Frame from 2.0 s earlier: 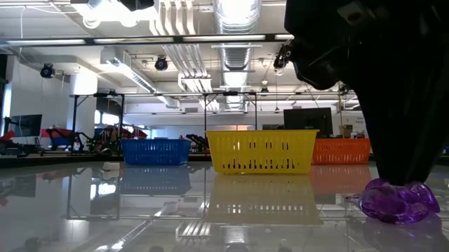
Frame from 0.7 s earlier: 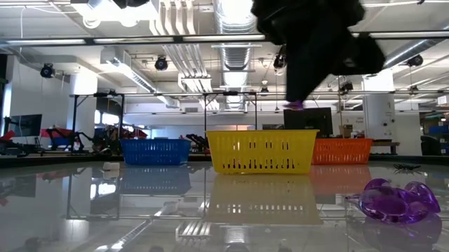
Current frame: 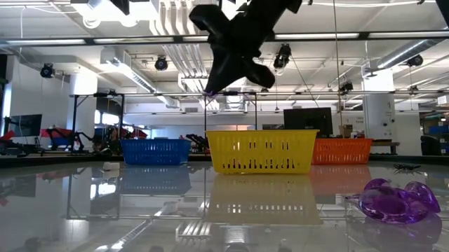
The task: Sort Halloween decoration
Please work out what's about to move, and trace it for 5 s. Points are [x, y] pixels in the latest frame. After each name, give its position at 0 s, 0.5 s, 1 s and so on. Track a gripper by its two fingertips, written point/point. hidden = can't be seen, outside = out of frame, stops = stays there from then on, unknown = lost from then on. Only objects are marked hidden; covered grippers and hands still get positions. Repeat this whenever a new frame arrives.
purple translucent plastic decoration: [209, 94] [194, 96] [183, 119] [172, 126] hidden hidden hidden hidden hidden hidden hidden
robot's left gripper: [126, 14]/[120, 7] [126, 19]/[122, 13] [129, 21]/[127, 17] [128, 21]/[127, 17] [128, 21]/[127, 17] [120, 30]/[117, 25] [124, 50]/[116, 43] [128, 48]/[117, 36] [177, 39]/[165, 24] [209, 51]/[192, 36] [236, 68]/[216, 52]
robot's right gripper: [210, 93]/[210, 93] [194, 91]/[194, 91] [180, 117]/[181, 117] [172, 123]/[173, 124] [180, 113]/[186, 117] [243, 89]/[247, 92] [254, 28]/[262, 35] outside/[267, 1] outside outside outside/[270, 2]

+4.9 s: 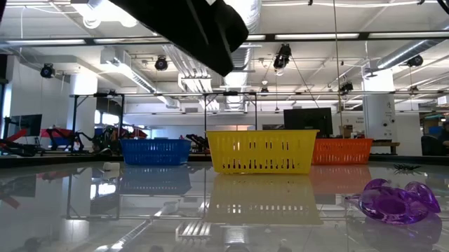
purple translucent plastic decoration: [392, 205] [392, 205] [392, 205] [412, 206] [424, 207] [426, 207] [429, 207] [401, 193] [288, 143] [223, 120] [208, 109]
robot's left gripper: [223, 69]/[203, 54] [302, 84]/[286, 65] [343, 119]/[328, 100] [376, 209]/[368, 210] [379, 196]/[376, 199] [397, 179]/[395, 180] [411, 220]/[411, 225] [399, 223]/[399, 224] [272, 144]/[272, 144] [208, 116]/[208, 116] [201, 105]/[201, 105]

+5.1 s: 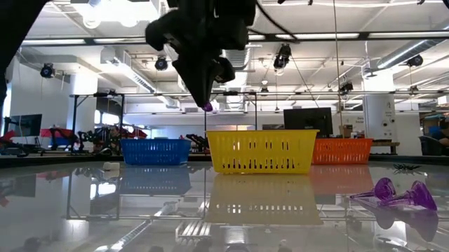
purple translucent plastic decoration: [207, 107] [190, 110] [176, 112] hidden hidden hidden hidden hidden hidden hidden hidden
robot's left gripper: [201, 105]/[201, 105] [185, 106]/[185, 106] [168, 111]/[168, 111] [162, 133]/[162, 133] [159, 134]/[158, 132] [165, 100]/[165, 98] [164, 77]/[164, 74] [149, 75]/[148, 72] [145, 69]/[143, 66] stops
robot's right gripper: outside/[278, 4] outside/[283, 1] outside/[283, 1] outside/[282, 1] outside/[280, 1] [273, 1]/[277, 4] [272, 46]/[275, 44] [313, 36]/[320, 40] [405, 52]/[409, 56] outside outside

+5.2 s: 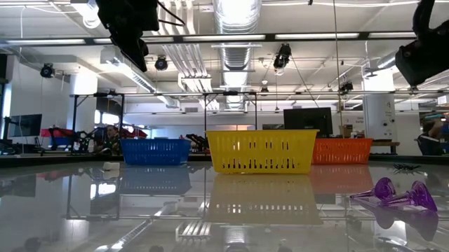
small white decoration: hidden hidden hidden hidden [391, 92] [356, 109] [342, 115] [328, 122] hidden hidden hidden
robot's left gripper: [144, 70]/[142, 67] [144, 70]/[142, 67] [144, 70]/[142, 67] [145, 69]/[144, 66] [145, 69]/[144, 66] [146, 69]/[144, 66] [146, 70]/[146, 66] [145, 72]/[145, 69] [138, 73]/[138, 67] [112, 78]/[108, 70] [61, 108]/[51, 98]
robot's right gripper: outside outside outside outside [385, 91]/[385, 91] [353, 109]/[354, 109] [328, 116]/[328, 116] [324, 117]/[327, 117] [321, 117]/[329, 116] [321, 116]/[329, 117] [317, 116]/[326, 117]

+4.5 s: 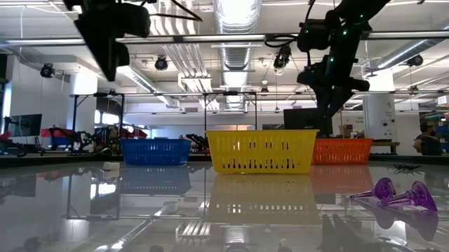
small white decoration: hidden hidden hidden hidden hidden hidden hidden [124, 88] [156, 82] [174, 76] [181, 72]
robot's left gripper: [112, 78]/[108, 70] [61, 108]/[51, 98] [27, 108]/[10, 96] outside outside outside [9, 136]/[8, 136] [118, 90]/[118, 90] [151, 87]/[151, 87] [169, 80]/[169, 80] [174, 77]/[174, 77]
robot's right gripper: [321, 116]/[329, 117] [317, 116]/[326, 117] [313, 114]/[323, 116] [312, 110]/[322, 113] [312, 108]/[322, 112] [313, 107]/[323, 111] [314, 106]/[323, 111] [284, 82]/[289, 92] [233, 52]/[237, 65] [207, 51]/[208, 63] [185, 53]/[186, 65]

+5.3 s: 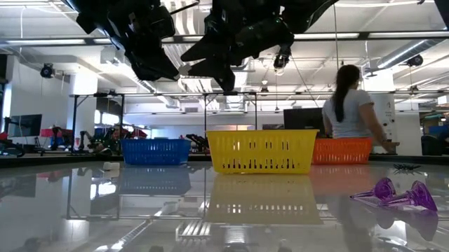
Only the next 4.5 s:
small white decoration: [182, 71] [183, 73] [183, 74] [228, 92] [284, 115] [316, 125] hidden hidden hidden hidden
robot's left gripper: [176, 76]/[176, 76] [179, 74]/[179, 74] [179, 76]/[179, 76] [180, 80]/[178, 73] [178, 84]/[177, 78] [176, 85]/[177, 80] [176, 85]/[177, 80] [173, 81]/[174, 76] [163, 48]/[163, 44] [154, 44]/[154, 40]
robot's right gripper: [183, 60]/[184, 71] [182, 70]/[183, 77] [182, 74]/[182, 74] [205, 84]/[205, 85] [283, 112]/[284, 112] [317, 122]/[317, 122] [339, 136]/[342, 134] [324, 121]/[330, 121] [348, 113]/[355, 112] [388, 144]/[399, 142]

